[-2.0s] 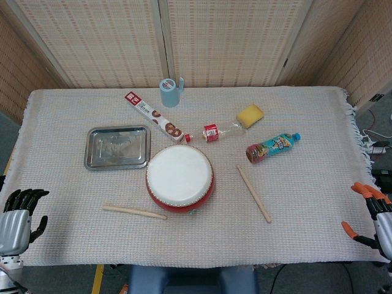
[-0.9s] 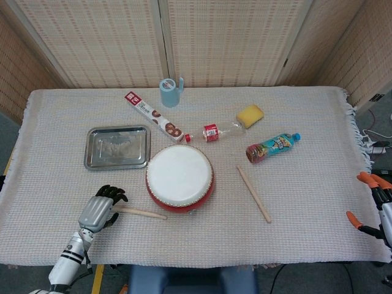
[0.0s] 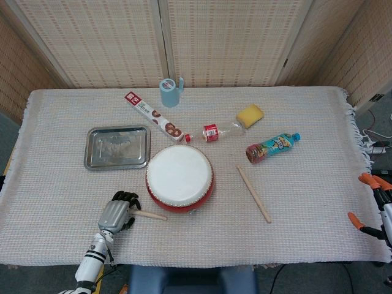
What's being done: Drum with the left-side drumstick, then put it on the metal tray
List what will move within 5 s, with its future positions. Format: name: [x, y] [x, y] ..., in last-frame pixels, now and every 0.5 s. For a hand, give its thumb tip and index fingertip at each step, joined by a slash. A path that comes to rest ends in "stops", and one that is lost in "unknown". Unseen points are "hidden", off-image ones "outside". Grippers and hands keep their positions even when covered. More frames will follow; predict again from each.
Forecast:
wooden drumstick: [134, 212] [134, 213] [134, 214] [107, 200] [94, 195] [90, 195] [97, 192] [107, 188] [106, 188] [106, 186] [104, 183]
left robot hand: [134, 218]/[140, 208] [134, 216]/[140, 210] [133, 217]/[137, 212] [115, 205]/[120, 194] [100, 196]/[106, 184] [94, 193]/[101, 182] [108, 190]/[115, 177] [126, 188]/[131, 178] [122, 188]/[130, 186] [120, 189]/[127, 184] [117, 189]/[124, 182]

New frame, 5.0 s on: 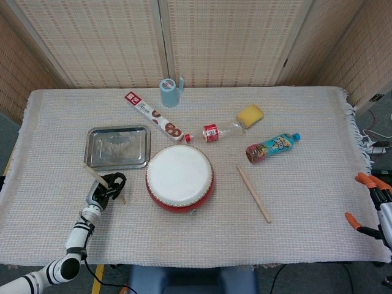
wooden drumstick: [104, 183] [102, 183] [100, 185] [103, 192] [104, 194] [99, 183] [119, 172] [124, 167] [121, 164] [128, 166] [140, 168]
left robot hand: [117, 189]/[124, 182] [115, 190]/[121, 183] [114, 190]/[119, 183] [120, 197]/[124, 191] [123, 199]/[126, 194] [113, 187]/[115, 181] [122, 176]/[126, 169] [127, 176]/[130, 168] [124, 173]/[128, 164] [131, 172]/[135, 164] [142, 175]/[146, 167]
right robot hand: [346, 213]/[355, 178] [345, 213]/[355, 178] [345, 213]/[354, 178] [344, 214]/[354, 178] [345, 214]/[355, 178] [349, 202]/[361, 163] [340, 200]/[350, 161] [341, 201]/[350, 162] [337, 200]/[346, 162] [338, 200]/[348, 162] [341, 201]/[352, 162]

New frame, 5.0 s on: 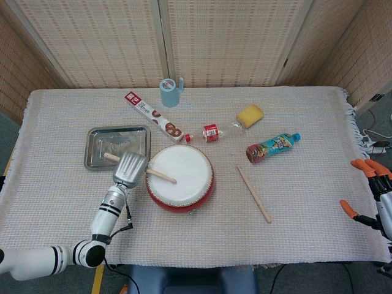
wooden drumstick: [140, 168] [143, 165] [144, 160] [145, 163] [144, 159] [144, 159] [143, 157] [144, 165] [144, 165] [135, 159] [112, 145]
left robot hand: [142, 175]/[146, 167] [145, 171]/[149, 164] [146, 167]/[151, 157] [147, 170]/[151, 161] [146, 166]/[150, 157] [146, 167]/[150, 157] [144, 165]/[148, 154] [145, 172]/[150, 163] [145, 172]/[149, 163] [137, 165]/[140, 156] [113, 151]/[116, 142]

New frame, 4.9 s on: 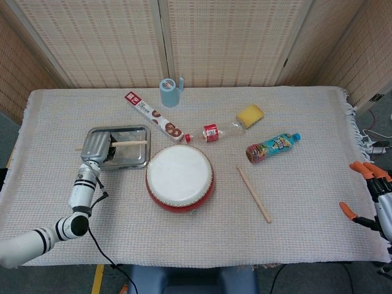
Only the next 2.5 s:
wooden drumstick: [111, 145] [114, 145] [118, 141] [123, 143] [125, 137] [125, 137]
left robot hand: [113, 152]/[116, 142] [115, 149]/[118, 140] [119, 146]/[126, 136] [120, 150]/[124, 122] [114, 144]/[114, 112] [72, 168]/[73, 139]

